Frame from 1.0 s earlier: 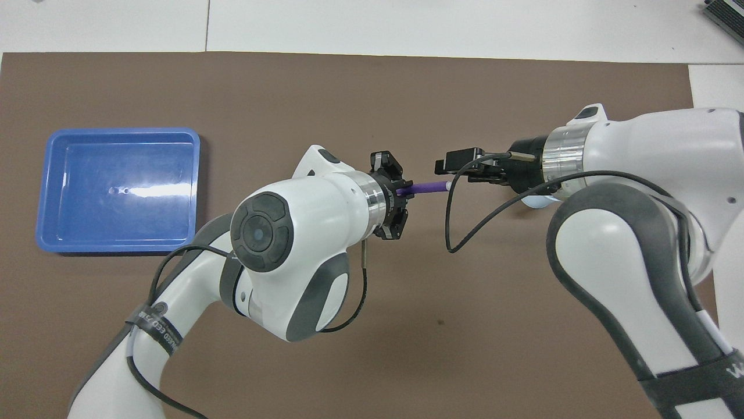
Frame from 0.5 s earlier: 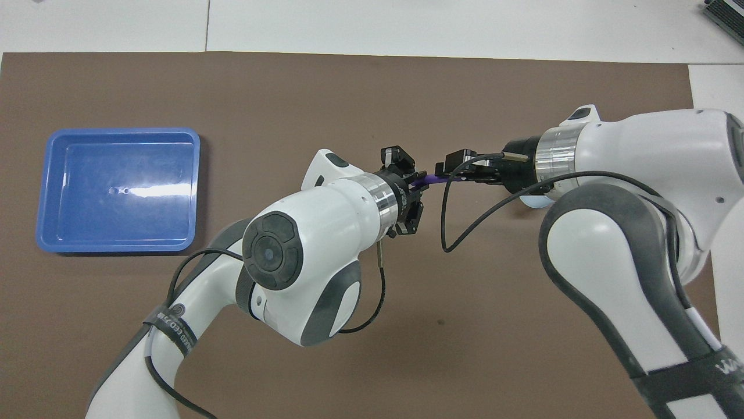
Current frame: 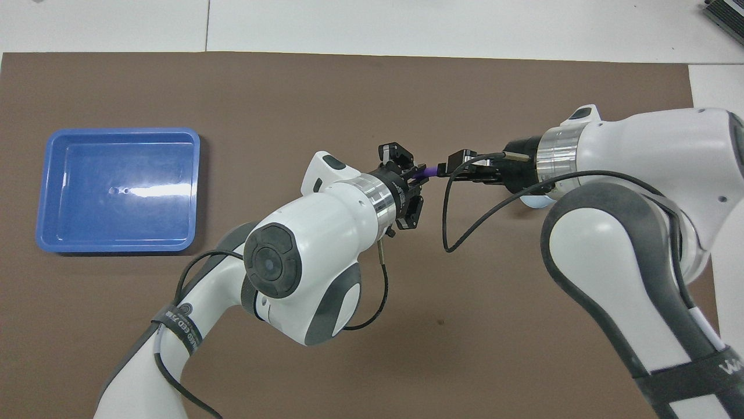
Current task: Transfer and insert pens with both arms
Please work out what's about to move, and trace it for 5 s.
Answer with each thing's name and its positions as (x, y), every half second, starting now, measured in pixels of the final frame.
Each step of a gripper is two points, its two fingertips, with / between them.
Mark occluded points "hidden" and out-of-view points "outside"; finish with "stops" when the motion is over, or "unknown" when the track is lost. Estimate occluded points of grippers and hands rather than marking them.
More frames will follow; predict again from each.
purple pen: (434, 172) (435, 171) (438, 171) (443, 166) (462, 158) (513, 162) (555, 176) (560, 180) (556, 176) stops
robot's left gripper: (420, 166)/(423, 175) (423, 165)/(425, 174) (428, 166)/(430, 175) (430, 163)/(433, 177) (422, 149)/(432, 192) (382, 148)/(385, 192) (303, 134)/(295, 178) (236, 120)/(218, 162) (178, 171)/(143, 199) (110, 216)/(62, 233) (84, 244)/(18, 256)
robot's right gripper: (453, 174)/(440, 171) (454, 172)/(442, 169) (453, 171)/(445, 169) (456, 168)/(448, 166) (470, 157)/(461, 155) (535, 158)/(525, 158) (589, 167)/(578, 170) (578, 172)/(568, 174) (569, 169)/(552, 173) (603, 161)/(557, 172) (672, 177)/(616, 187)

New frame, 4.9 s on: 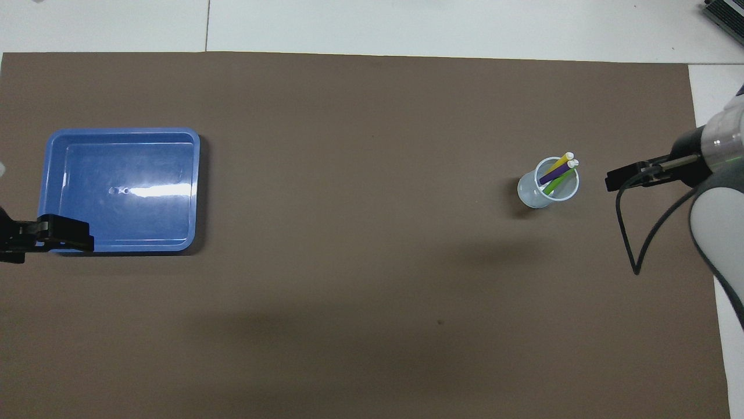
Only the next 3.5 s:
robot's left gripper: (86, 244)/(20, 255) (78, 224)/(11, 234) (96, 189)/(31, 196) (121, 197)/(57, 201) (116, 182)/(52, 191) (112, 178)/(47, 188) (106, 177)/(40, 186) (103, 177)/(37, 183)
robot's right gripper: (664, 174)/(610, 184) (683, 186)/(626, 196) (680, 188)/(623, 197) (680, 188)/(623, 198) (679, 189)/(623, 198) (678, 192)/(622, 202) stops

